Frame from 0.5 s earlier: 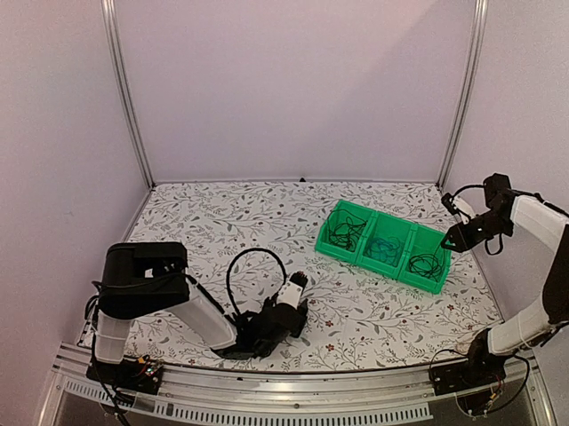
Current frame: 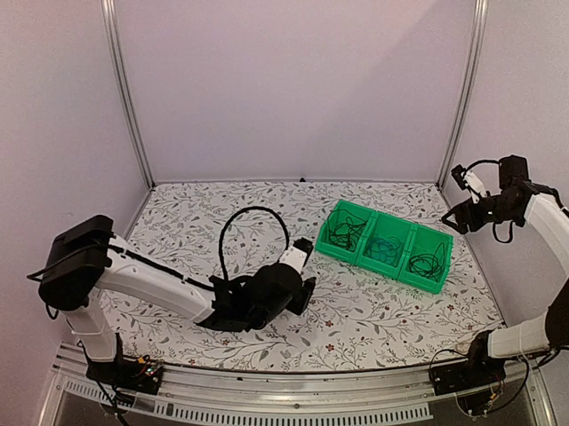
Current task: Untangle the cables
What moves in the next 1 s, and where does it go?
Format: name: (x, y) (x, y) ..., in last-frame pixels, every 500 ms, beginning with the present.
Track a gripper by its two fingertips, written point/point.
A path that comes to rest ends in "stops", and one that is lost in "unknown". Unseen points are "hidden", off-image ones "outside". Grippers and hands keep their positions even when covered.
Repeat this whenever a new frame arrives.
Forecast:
robot's left gripper: (293, 269)/(313, 279) (238, 158)/(277, 163) (194, 170)/(230, 179)
robot's right gripper: (443, 219)/(459, 210) (446, 157)/(470, 149) (413, 153)/(440, 147)

